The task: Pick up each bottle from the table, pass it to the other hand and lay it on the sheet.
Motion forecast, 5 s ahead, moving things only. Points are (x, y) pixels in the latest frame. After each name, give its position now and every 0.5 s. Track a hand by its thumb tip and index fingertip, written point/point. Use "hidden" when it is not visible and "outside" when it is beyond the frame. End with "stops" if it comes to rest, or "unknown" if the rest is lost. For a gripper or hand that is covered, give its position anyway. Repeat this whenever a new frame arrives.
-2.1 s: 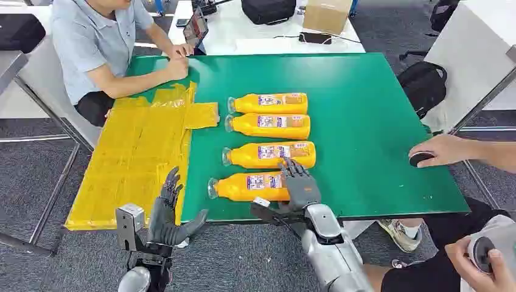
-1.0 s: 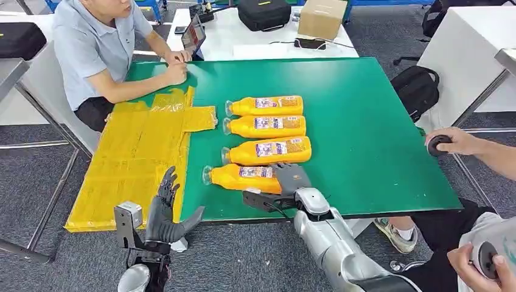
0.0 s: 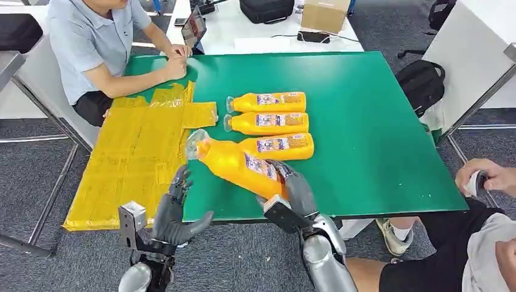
orange detergent bottle: (242, 168) (182, 190) (171, 195) (156, 177) (168, 158) (188, 151) (181, 159) (175, 162) (169, 165) (169, 165) (173, 164)
white and black VR controller: (476, 182) (490, 231) (492, 238) (502, 232) (508, 224) hidden hidden hidden hidden hidden hidden
white and black VR controller: hidden hidden hidden (481, 284) (432, 246) (394, 223) (378, 224) (365, 230) (374, 225) (412, 237) (457, 265)
left robot hand: (211, 213)/(185, 166) (223, 213)/(205, 167) (213, 211)/(190, 160) (190, 192)/(171, 162) (187, 172)/(167, 149) (188, 171)/(173, 141) (180, 180)/(173, 145) (172, 183)/(166, 147) (162, 186)/(159, 149) (164, 173)/(155, 137) (173, 150)/(151, 116)
right robot hand: (260, 198)/(266, 161) (219, 211)/(210, 173) (211, 226)/(198, 179) (206, 241)/(196, 178) (194, 266)/(179, 205) (188, 279)/(168, 216) (181, 286)/(157, 223) (179, 283)/(154, 223) (177, 286)/(154, 227) (179, 290)/(154, 233) (184, 291)/(155, 238)
assistant's left-side hand (his right): (181, 59)/(186, 64) (181, 57)/(187, 62) (164, 58)/(171, 63) (78, 109)/(77, 119) (76, 102)/(75, 110) (77, 101)/(76, 110) (77, 100)/(76, 109) (77, 95)/(77, 105) stops
assistant's right-side hand (his left): (178, 52)/(189, 55) (135, 44)/(148, 46) (129, 56)/(134, 61) outside outside outside outside outside outside outside outside
operator's right hand: (485, 185)/(463, 189) (502, 234)/(476, 236) (504, 242)/(474, 239) (490, 232)/(481, 229) (506, 221)/(498, 227) (513, 221)/(507, 230) (512, 222)/(506, 231) (509, 223)/(503, 231) (507, 223)/(502, 232) (508, 221)/(502, 229) (509, 217)/(502, 223)
operator's left hand: (513, 257)/(502, 244) (513, 265)/(502, 255) (511, 276)/(498, 270) (492, 290)/(463, 273) (441, 236)/(416, 240) (404, 219)/(378, 221) (386, 217)/(364, 224) (376, 225)/(353, 231) (386, 220)/(359, 225) (423, 231)/(393, 231) (472, 260)/(436, 251)

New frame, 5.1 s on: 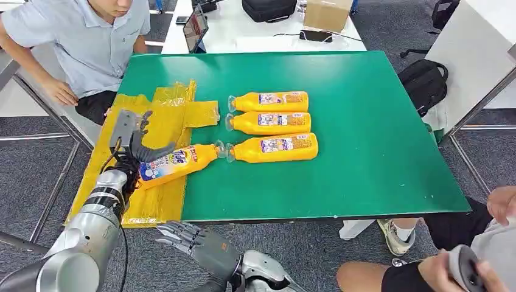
orange detergent bottle: (173, 164) (173, 165) (163, 139) (153, 114) (146, 92) (153, 85) stops
orange detergent bottle: (274, 148) (274, 148) (276, 157) (277, 165) (277, 171) (271, 166) (266, 166) (266, 168) (244, 164) (252, 145) (234, 156)
white and black VR controller: hidden (472, 140) (451, 143) (430, 146) (413, 150) (411, 161) (406, 165) (414, 153) (441, 152) (473, 156) (481, 211)
white and black VR controller: (466, 270) (508, 277) hidden hidden hidden hidden hidden (508, 269) (508, 276) hidden hidden
left robot hand: (175, 145)/(151, 112) (134, 135)/(92, 115) (155, 153)/(117, 123) (176, 172)/(143, 132) (195, 186)/(165, 137) (205, 177)/(177, 127) (206, 176)/(177, 127) (203, 175)/(173, 128) (202, 175)/(173, 129) (200, 174)/(169, 140) (226, 214)/(216, 169)
right robot hand: (185, 291)/(156, 240) (197, 284)/(184, 217) (232, 255)/(228, 197) (267, 226)/(271, 177) (294, 201)/(305, 159) (289, 190)/(296, 151) (284, 190)/(289, 151) (279, 182)/(287, 152) (270, 186)/(268, 157) (264, 177)/(272, 144) (251, 186)/(261, 147)
assistant's left-side hand (his right): (77, 95)/(77, 104) (228, 125)/(237, 135) (203, 111)/(210, 119) (178, 96)/(183, 104) (156, 79)/(160, 85) (148, 50)/(156, 52) (81, 110)/(82, 117) (82, 105)/(81, 114) (81, 105)/(81, 114) (76, 117)/(76, 125) (82, 131)/(81, 140)
operator's right hand: (510, 216)/(502, 222) (473, 146)/(456, 134) (451, 149)/(436, 137) (428, 152)/(415, 141) (410, 157)/(398, 146) (407, 169)/(395, 156) (400, 171)/(394, 160) (410, 157)/(401, 150) (444, 151)/(427, 151) (486, 153)/(458, 161) (492, 211)/(469, 221)
operator's left hand: (481, 265)/(445, 255) (489, 274)/(476, 289) (493, 271)/(479, 288) (498, 268)/(481, 286) (502, 266)/(484, 286) (502, 267)/(485, 287) (493, 271)/(479, 288) (490, 265)/(474, 282) (487, 275)/(469, 284) outside outside

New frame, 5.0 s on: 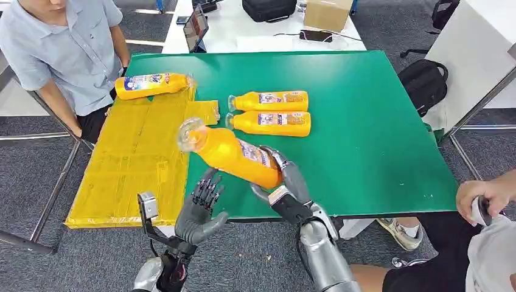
orange detergent bottle: (234, 156) (211, 170) (188, 184) (189, 186) (192, 185) (195, 181) (188, 170) (171, 148) (168, 150) (169, 158) (170, 166)
white and black VR controller: (481, 211) (486, 224) (490, 238) (492, 242) (486, 237) (484, 229) (489, 218) (504, 211) (507, 208) stops
white and black VR controller: hidden hidden hidden hidden hidden hidden (463, 280) (446, 255) (428, 236) (411, 221) (404, 208)
left robot hand: (226, 214)/(216, 169) (217, 210)/(205, 163) (207, 206)/(194, 157) (210, 205)/(195, 162) (215, 203)/(194, 168) (217, 196)/(186, 169) (207, 182)/(172, 162) (182, 163)/(154, 137) (174, 165)/(155, 135) (172, 173)/(162, 139) (169, 180)/(167, 143)
right robot hand: (251, 186)/(261, 147) (232, 201)/(240, 160) (213, 216)/(218, 174) (211, 221)/(212, 178) (208, 225)/(210, 183) (216, 232)/(214, 180) (214, 239)/(206, 183) (205, 247)/(193, 192) (203, 249)/(185, 197) (202, 250)/(178, 199) (201, 250)/(172, 202)
assistant's left-side hand (his right): (82, 131)/(81, 140) (79, 129)/(79, 137) (75, 126)/(76, 134) (75, 110)/(77, 118) (74, 106)/(75, 114) (71, 103)/(73, 111) (77, 91)/(78, 99) (78, 91)/(79, 99) (73, 94)/(72, 102) (66, 96)/(63, 106) (74, 85)/(71, 94)
operator's right hand: (492, 211)/(469, 221) (496, 225)/(472, 232) (501, 239)/(475, 243) (504, 245)/(478, 248) (502, 242)/(469, 241) (500, 235)/(466, 229) (506, 223)/(472, 220) (511, 207)/(487, 215) (511, 202)/(490, 214) stops
operator's left hand: outside outside outside outside outside (491, 285)/(476, 291) (480, 278)/(452, 282) (462, 251)/(426, 258) (442, 232)/(407, 240) (422, 216)/(390, 224) (413, 202)/(383, 209)

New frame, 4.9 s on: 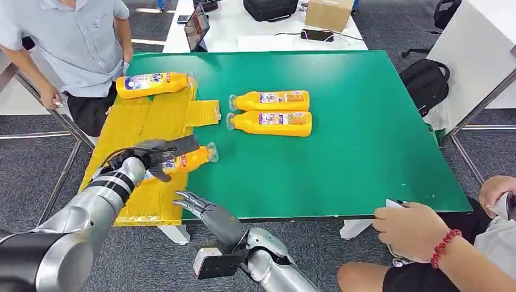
orange detergent bottle: (169, 165) (174, 166) (174, 167) (174, 166) (173, 166) (170, 161) (160, 138) (149, 116) (143, 102) stops
orange detergent bottle: (269, 123) (269, 123) (269, 123) (274, 140) (278, 157) (281, 171) (282, 170) (283, 170) (280, 168) (272, 166) (264, 164)
white and black VR controller: (506, 206) (505, 208) (510, 192) (487, 169) (464, 146) (444, 128) (436, 133) (427, 137) (429, 138) (446, 134) (462, 130)
white and black VR controller: (397, 209) (430, 205) (504, 230) hidden hidden hidden hidden hidden hidden hidden hidden
left robot hand: (169, 179)/(168, 143) (168, 182)/(165, 145) (176, 151)/(162, 111) (169, 155)/(148, 114) (163, 160)/(134, 118) (159, 164)/(123, 122) (161, 168)/(127, 124) (163, 171)/(130, 127) (165, 173)/(133, 129) (167, 174)/(136, 130) (169, 175)/(139, 131)
right robot hand: (202, 250)/(173, 202) (198, 248)/(171, 204) (198, 247)/(173, 196) (217, 228)/(204, 181) (235, 209)/(234, 166) (253, 194)/(262, 154) (268, 190)/(278, 152) (283, 186)/(294, 150) (290, 185)/(301, 150) (287, 188)/(295, 154) (283, 190)/(288, 158)
assistant's left-side hand (his right): (61, 98)/(56, 108) (123, 32)/(127, 35) (182, 69)/(189, 73) (204, 103)/(212, 108) (226, 136)/(234, 144) (237, 158)/(246, 167) (203, 133)/(213, 141) (170, 107)/(180, 115) (144, 98)/(153, 105) (129, 114)/(135, 120) (115, 129)/(118, 136)
assistant's right-side hand (his left): outside (118, 23)/(127, 40) (153, 47)/(162, 52) (153, 49)/(162, 54) (153, 51)/(162, 57) (153, 53)/(162, 59) stops
operator's right hand: (510, 198)/(489, 212) (511, 200)/(488, 214) (513, 182)/(495, 199) (489, 165)/(472, 171) (464, 147)/(448, 143) (443, 134)/(428, 121) (434, 139)/(421, 127) (424, 143)/(415, 132) (427, 143)/(417, 135) (449, 134)/(433, 134) (470, 125)/(449, 133)
operator's left hand: (406, 204)/(377, 211) (443, 196)/(407, 198) (514, 234)/(485, 212) outside outside outside outside outside outside outside outside

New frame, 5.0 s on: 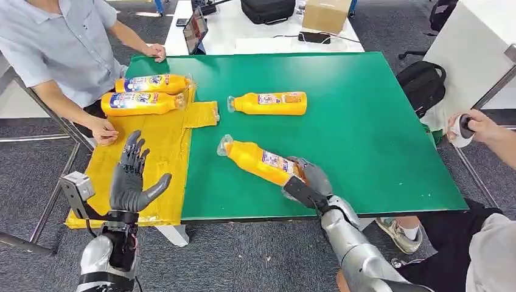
orange detergent bottle: (264, 164) (237, 168) (211, 173) (184, 190) (172, 201) (169, 193) (167, 175) (164, 158) (167, 159) (171, 165) (176, 171)
white and black VR controller: (462, 130) (483, 175) (503, 219) (506, 232) (505, 234) (504, 229) (506, 224) (508, 218) (510, 214) (511, 211) (512, 208)
white and black VR controller: hidden hidden hidden hidden hidden hidden hidden (416, 229) (435, 222) (459, 214) (483, 206)
left robot hand: (169, 175)/(139, 131) (193, 200)/(163, 155) (217, 224)/(188, 179) (212, 223)/(188, 164) (206, 220)/(187, 170) (197, 209)/(177, 171) (187, 192)/(162, 160) (177, 176)/(148, 148) (182, 176)/(156, 147) (191, 179)/(169, 149) (199, 183)/(182, 151)
right robot hand: (283, 190)/(288, 158) (260, 196)/(265, 159) (236, 202)/(243, 160) (216, 220)/(214, 173) (205, 231)/(197, 183) (204, 237)/(195, 188) (205, 243)/(196, 192) (205, 250)/(198, 196) (205, 253)/(195, 200) (205, 257)/(190, 205) (205, 260)/(185, 209)
assistant's left-side hand (his right): (115, 129)/(118, 136) (114, 128)/(117, 134) (114, 127)/(117, 133) (114, 127)/(117, 133) (114, 127)/(117, 133) (121, 110)/(125, 115) (133, 81)/(139, 86) (144, 53)/(152, 57) (173, 61)/(182, 64) (207, 78)/(216, 81) (240, 94)/(251, 98)
assistant's right-side hand (his left): (153, 56)/(161, 61) (153, 54)/(161, 60) (152, 53)/(160, 59) (151, 53)/(159, 58) (149, 53)/(158, 57) (155, 54)/(164, 59) (167, 57)/(176, 62) (179, 61)/(187, 65) stops
operator's right hand: (470, 125)/(449, 133) (491, 171)/(469, 181) (513, 218)/(489, 228) (513, 226)/(490, 240) (513, 229)/(489, 241) (513, 225)/(488, 235) (513, 217)/(491, 229) (513, 210)/(493, 224) (513, 205)/(494, 217) (513, 202)/(495, 209) (513, 198)/(496, 202)
operator's left hand: outside outside outside outside outside outside outside (434, 229)/(404, 228) (452, 220)/(420, 218) (476, 208)/(441, 204) (499, 196)/(461, 191)

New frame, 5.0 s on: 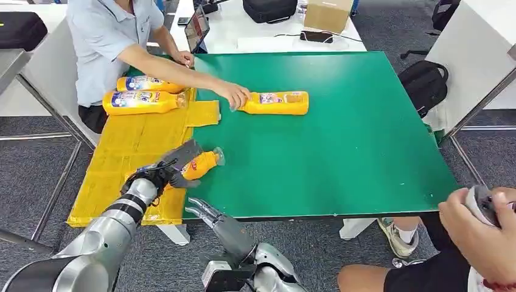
orange detergent bottle: (176, 171) (175, 171) (175, 171) (160, 153) (143, 121) stops
orange detergent bottle: (270, 102) (272, 138) (275, 173) (275, 171) (275, 173) (275, 171) (273, 168) (270, 166) (259, 164) (241, 152) (213, 152)
white and black VR controller: (512, 208) (484, 168) (456, 127) (440, 127) (435, 125) (417, 139) (413, 144) (423, 145) (453, 143) (486, 181) (511, 210)
black smartphone: (182, 20) (182, 20) (182, 20) (182, 20) (182, 20) (182, 20) (182, 20) (182, 20) (180, 21) (172, 28) (173, 40)
left robot hand: (199, 183)/(182, 151) (169, 167)/(150, 141) (139, 152)/(117, 131) (133, 156)/(110, 134) (123, 165)/(97, 143) (132, 165)/(108, 140) (148, 166)/(129, 141) (154, 168)/(136, 142) (174, 176)/(147, 141) (201, 203)/(177, 156) (219, 221)/(198, 165)
right robot hand: (205, 260)/(185, 209) (212, 256)/(203, 203) (218, 252)/(220, 198) (245, 232)/(243, 184) (293, 194)/(295, 152) (289, 187)/(299, 145) (286, 184)/(294, 147) (283, 182)/(289, 151) (275, 181)/(282, 151) (256, 177)/(267, 141) (234, 182)/(242, 140)
assistant's left-side hand (his right): (240, 94)/(251, 98) (226, 125)/(233, 131) (212, 155)/(216, 165) (161, 139)/(168, 151) (143, 105)/(152, 118) (138, 34)/(144, 40) (68, 2)/(75, 0) (65, 2)/(73, 0) (72, 7)/(80, 6) (126, 32)/(133, 34) (164, 52)/(170, 55)
assistant's right-side hand (his left): (181, 61)/(189, 67) (181, 61)/(189, 67) (181, 61)/(189, 66) (182, 60)/(190, 65) (180, 59)/(188, 63) (141, 35)/(145, 44) (160, 34)/(167, 38) (182, 18)/(191, 16) (180, 18)/(187, 22) (174, 18)/(177, 33) (177, 27)/(174, 48)
operator's right hand: (513, 198)/(496, 202) (482, 167)/(468, 161) (451, 136)/(440, 120) (434, 135)/(424, 120) (430, 133)/(421, 119) (413, 148)/(401, 134) (410, 154)/(401, 140) (421, 152)/(410, 141) (457, 141)/(438, 141) (491, 174)/(470, 187) (514, 202)/(496, 222)

